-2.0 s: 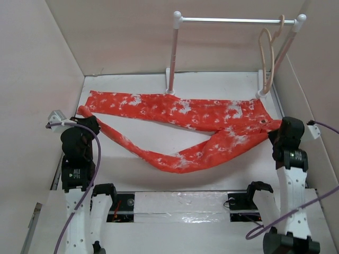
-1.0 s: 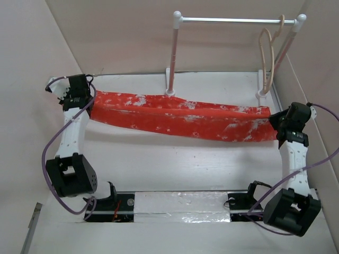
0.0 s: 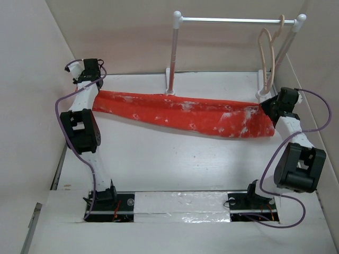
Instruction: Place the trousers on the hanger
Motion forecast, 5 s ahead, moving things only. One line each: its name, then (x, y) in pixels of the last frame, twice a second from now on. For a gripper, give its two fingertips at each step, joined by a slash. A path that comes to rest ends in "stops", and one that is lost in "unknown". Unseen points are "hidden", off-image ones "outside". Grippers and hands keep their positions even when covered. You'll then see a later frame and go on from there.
red and white trousers: (188, 114) (188, 112) (188, 112) (188, 112) (188, 112) (188, 112) (189, 112) (190, 125) (186, 130) (184, 130) (176, 131)
robot's left gripper: (85, 91)/(86, 90) (91, 86)/(94, 83) (89, 97)/(99, 88) (93, 115)/(102, 103) (100, 118)/(108, 106) (103, 112)/(107, 106) (106, 110)/(106, 108) (95, 124)/(96, 123) (92, 120)/(98, 112) (160, 119)/(161, 118) (166, 134)/(167, 134)
robot's right gripper: (263, 104)/(263, 104) (261, 100)/(262, 100) (256, 93)/(264, 105) (244, 113)/(252, 124) (245, 118)/(253, 128) (245, 130)/(250, 139) (247, 131)/(247, 131) (251, 134)/(251, 134) (259, 137)/(265, 152) (265, 137)/(266, 140) (249, 125)/(249, 125)

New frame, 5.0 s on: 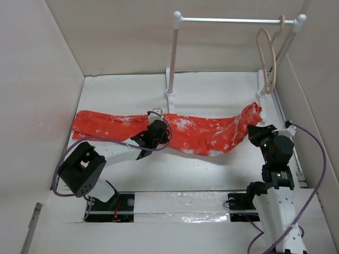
red and white trousers: (176, 131) (181, 132) (177, 133) (181, 132) (180, 131) (170, 134) (158, 139) (158, 139) (158, 138) (157, 135) (157, 134)
robot's left gripper: (166, 134)/(167, 134) (178, 145)/(180, 145) (188, 153)/(189, 153) (205, 156)/(206, 157) (182, 142)/(188, 141) (135, 122)/(139, 119) (111, 128)/(117, 121) (142, 131)/(154, 125) (125, 143)/(131, 132) (131, 134)/(133, 132) (167, 136)/(169, 135)
robot's right gripper: (249, 125)/(249, 125) (255, 105)/(255, 105) (227, 97)/(227, 97) (209, 89)/(209, 89) (194, 87)/(194, 87) (149, 88)/(149, 88) (122, 140)/(135, 135) (193, 138)/(205, 140) (203, 139)/(203, 139) (194, 131)/(195, 131) (197, 150)/(197, 150)

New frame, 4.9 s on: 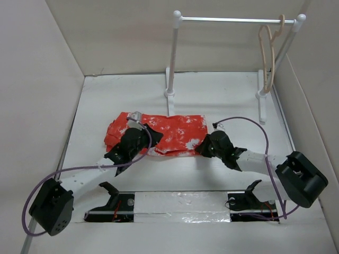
beige hanger: (268, 55) (268, 55) (266, 53) (271, 52) (276, 51) (279, 47) (249, 78) (227, 104) (212, 122) (212, 126) (211, 132)
robot's left gripper: (160, 134)/(162, 133) (175, 128)/(176, 128) (176, 128)/(178, 129) (175, 128)/(177, 128) (175, 128)/(177, 128) (175, 128)/(179, 128) (174, 128)/(181, 130) (184, 119)/(196, 121) (208, 107)/(221, 110) (215, 101)/(222, 102) (209, 110)/(211, 111)
robot's right gripper: (196, 149)/(196, 149) (216, 111)/(216, 111) (256, 48)/(270, 57) (254, 72)/(262, 77) (268, 73)/(269, 74) (269, 71)/(269, 71) (251, 93)/(251, 93) (217, 133)/(217, 133) (211, 141)/(211, 141) (212, 143)/(212, 143) (207, 146)/(220, 147)

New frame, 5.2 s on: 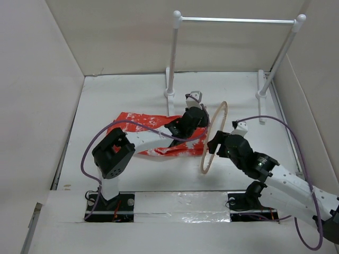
red and white trousers: (157, 134) (157, 134) (157, 134) (157, 135) (182, 135) (185, 135) (185, 134) (185, 133) (189, 134) (188, 133) (202, 117)
beige hanger: (211, 134) (204, 136) (202, 132) (202, 134) (187, 134) (180, 136) (182, 133) (186, 127) (189, 127) (192, 122) (209, 103)
robot's left gripper: (207, 115)/(208, 115) (192, 119)/(194, 118) (190, 116)/(192, 115) (188, 119)/(190, 118) (173, 120)/(174, 120) (165, 121)/(167, 121) (176, 116)/(178, 116) (187, 107)/(189, 108) (191, 108)/(193, 108) (196, 96)/(205, 97) (167, 84)/(187, 87)
robot's right gripper: (209, 143)/(221, 145) (212, 135)/(215, 135) (200, 132)/(206, 133) (203, 133)/(203, 133) (228, 128)/(228, 128) (234, 131)/(234, 131) (233, 131)/(234, 132) (199, 128)/(208, 128) (178, 141)/(182, 142) (181, 133)/(182, 133) (199, 113)/(199, 114)

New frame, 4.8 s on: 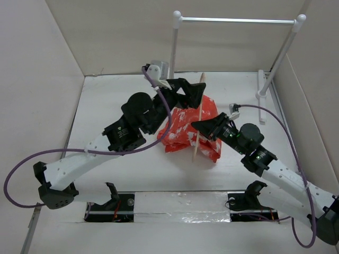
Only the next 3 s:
red and white trousers: (191, 127) (225, 96) (234, 86) (238, 78) (244, 77) (243, 77) (241, 75)
beige hanger: (199, 115) (228, 79) (237, 69) (243, 62) (249, 62) stops
robot's left gripper: (184, 79)/(205, 83) (158, 111)/(174, 113) (156, 123)/(172, 125) (159, 125)/(175, 128) (159, 125)/(175, 128) (159, 125)/(174, 127) (156, 124)/(173, 126)
robot's right gripper: (191, 122)/(192, 123) (217, 83)/(217, 84) (230, 66)/(230, 67) (237, 60)/(237, 62) (245, 56)/(245, 58) (250, 53)/(251, 64) (251, 67)/(257, 77)

